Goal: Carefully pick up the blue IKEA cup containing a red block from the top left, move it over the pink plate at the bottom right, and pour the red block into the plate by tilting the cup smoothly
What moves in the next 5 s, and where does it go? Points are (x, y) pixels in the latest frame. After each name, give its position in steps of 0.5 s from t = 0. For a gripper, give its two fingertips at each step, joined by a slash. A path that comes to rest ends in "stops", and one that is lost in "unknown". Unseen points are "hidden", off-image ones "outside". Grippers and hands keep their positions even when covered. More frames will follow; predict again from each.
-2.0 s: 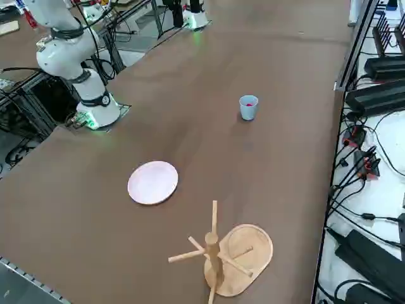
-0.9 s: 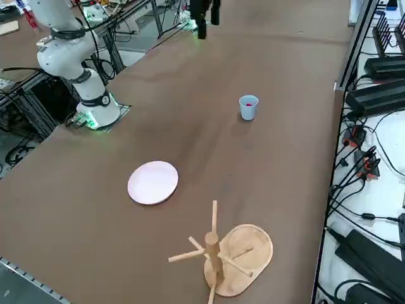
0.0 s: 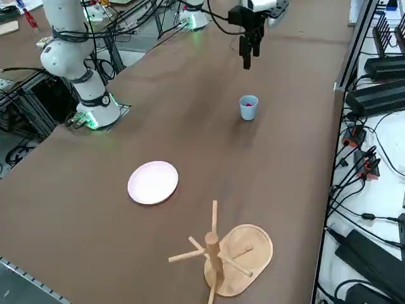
gripper: (247, 68)/(256, 56) (250, 70)/(260, 58) (251, 70)/(261, 58) (253, 81)/(263, 67) (249, 89)/(258, 76) (246, 97)/(254, 86) (247, 98)/(254, 87) (248, 99)/(255, 88) (248, 101)/(255, 90) (248, 104)/(254, 94) (251, 103)/(254, 98)

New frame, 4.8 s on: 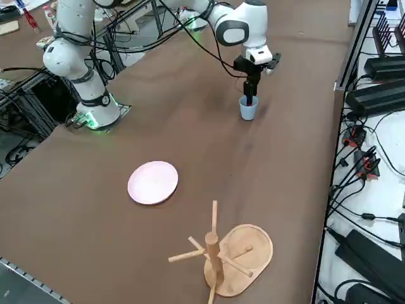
blue plastic cup: (249, 108) (248, 108) (248, 108) (242, 108) (231, 109) (220, 109) (205, 115) (188, 123) (176, 129) (167, 133) (158, 136)
red block: (249, 110) (249, 110) (249, 110) (243, 110) (232, 111) (221, 111) (206, 117) (189, 126) (177, 130) (169, 134) (160, 137)
gripper: (250, 103)/(254, 96) (251, 103)/(253, 100) (252, 102)/(253, 101) (248, 102)/(248, 102) (241, 95)/(242, 95) (228, 97)/(228, 97) (209, 109)/(209, 109) (191, 115)/(191, 115) (178, 126)/(178, 125) (167, 134)/(168, 134) (162, 129)/(163, 129)

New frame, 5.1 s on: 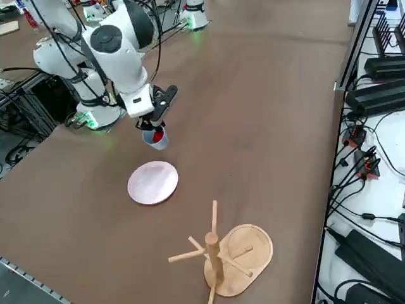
blue plastic cup: (156, 137) (154, 135) (152, 133) (149, 136) (149, 138) (150, 139) (150, 139) (148, 138) stops
red block: (158, 138) (156, 136) (154, 135) (150, 138) (150, 140) (150, 142) (149, 143) (147, 143) (145, 143) (144, 161) (144, 178)
gripper: (160, 129)/(160, 128) (154, 126)/(155, 126) (154, 126)/(155, 126) (150, 129)/(150, 129) (148, 134)/(148, 133) (149, 132)/(149, 131) (147, 133)/(147, 132) (143, 132)/(143, 132) (141, 134)/(141, 133) stops

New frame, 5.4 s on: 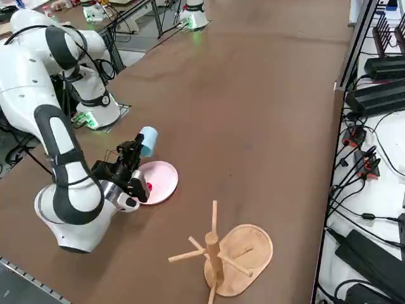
blue plastic cup: (147, 141) (163, 134) (178, 132) (191, 132) (206, 124) (217, 118) (220, 118) (223, 117) stops
gripper: (143, 138)/(143, 137) (164, 133)/(164, 132) (175, 123)/(175, 122) (193, 124)/(193, 123) (212, 119)/(212, 118) (225, 107)/(225, 107) (232, 106)/(232, 105) (232, 112)/(232, 111) stops

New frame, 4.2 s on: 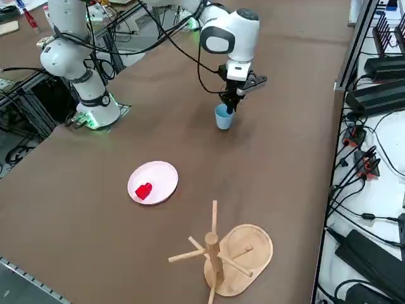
gripper: (231, 112)/(231, 112) (232, 114)/(232, 113) (230, 116)/(235, 114) (230, 116)/(237, 113) (229, 116)/(238, 112) (228, 116)/(240, 110) (228, 114)/(243, 108) (231, 110)/(246, 104) (234, 99)/(249, 92) (239, 96)/(251, 87) (236, 105)/(248, 93)

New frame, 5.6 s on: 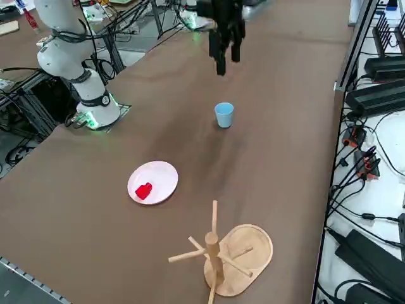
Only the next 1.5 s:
gripper: (221, 75)/(236, 63) (210, 51)/(226, 38) (197, 37)/(215, 24) (191, 45)/(210, 32)

